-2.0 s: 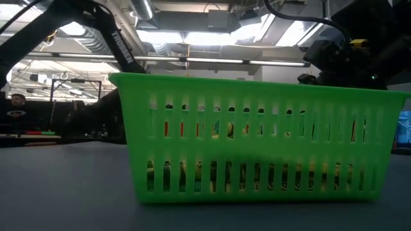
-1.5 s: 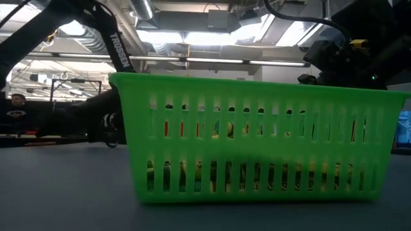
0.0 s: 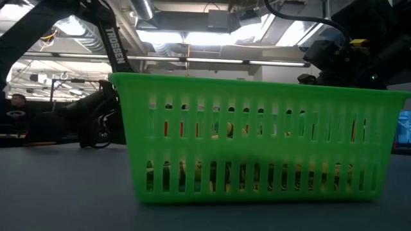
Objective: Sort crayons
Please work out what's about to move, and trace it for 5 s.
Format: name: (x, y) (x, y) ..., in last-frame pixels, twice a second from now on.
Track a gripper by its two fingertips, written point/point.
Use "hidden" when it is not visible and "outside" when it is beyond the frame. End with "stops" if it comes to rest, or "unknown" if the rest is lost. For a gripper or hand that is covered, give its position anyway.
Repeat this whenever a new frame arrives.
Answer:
green plastic basket: (258, 139) (266, 139) (264, 139) (259, 139) stops
orange crayon: (40, 144) (39, 144) (75, 146) (97, 146) (101, 147) (104, 147) hidden hidden hidden hidden hidden
robot's left gripper: (42, 133)/(19, 141) (56, 137)/(39, 146) (70, 128)/(68, 136) (97, 142)/(108, 147) (97, 151)/(106, 152) (102, 152)/(106, 152) (118, 140)/(118, 140) (180, 90)/(180, 90) (205, 91)/(205, 91) (215, 113)/(215, 113) (213, 104)/(216, 103)
robot's right gripper: (289, 123)/(280, 115) (289, 123)/(280, 115) (289, 123)/(280, 114) (292, 124)/(281, 116) (291, 122)/(280, 115) (290, 122)/(279, 114) (290, 122)/(279, 114) (292, 128)/(285, 121) (286, 119)/(285, 109) (286, 123)/(285, 113) (290, 122)/(288, 113)

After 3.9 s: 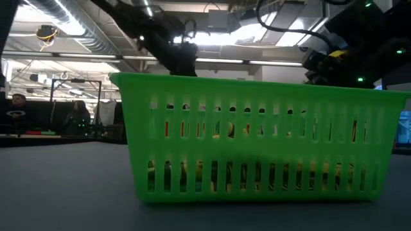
robot's left gripper: (201, 86)/(201, 86) (213, 111)/(213, 111) (213, 110)/(216, 110) (207, 64)/(210, 62) (205, 53)/(207, 50) (207, 50)/(209, 48) stops
robot's right gripper: (288, 121)/(285, 111) (286, 122)/(286, 112) (287, 124)/(285, 115) (321, 93)/(312, 93) outside/(392, 116) outside outside outside outside outside outside

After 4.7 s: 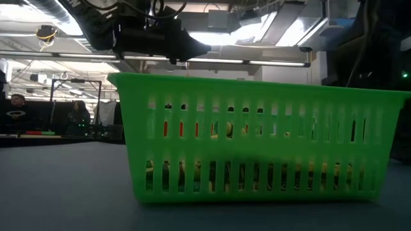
robot's right gripper: outside outside (372, 132)/(343, 113) (359, 118)/(346, 103) (300, 133)/(296, 125) (280, 146)/(275, 139) (270, 149)/(267, 147) (271, 139)/(268, 137) (268, 147)/(265, 145) (269, 148)/(268, 147) (269, 146)/(269, 145)

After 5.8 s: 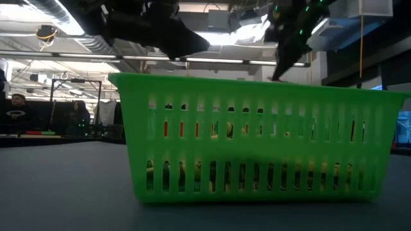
yellow marker: (280, 81) (272, 41) (266, 18) (268, 55) hidden hidden hidden hidden hidden hidden hidden
robot's left gripper: (209, 48)/(209, 44) (195, 50)/(194, 46) (181, 29)/(178, 22) (159, 4)/outside (156, 3)/outside (154, 32)/(147, 27) (132, 59)/(126, 55) (128, 60)/(122, 55) (125, 56)/(119, 51) (116, 60)/(111, 54) (112, 62)/(108, 58)
robot's right gripper: (274, 79)/(274, 79) (253, 29)/(253, 29) outside (233, 26)/(230, 33) (239, 1)/(231, 25) (255, 35)/(251, 41) (278, 55)/(278, 55) (306, 65)/(306, 66) (318, 68)/(318, 68) (323, 59)/(323, 59) (324, 60)/(324, 60)

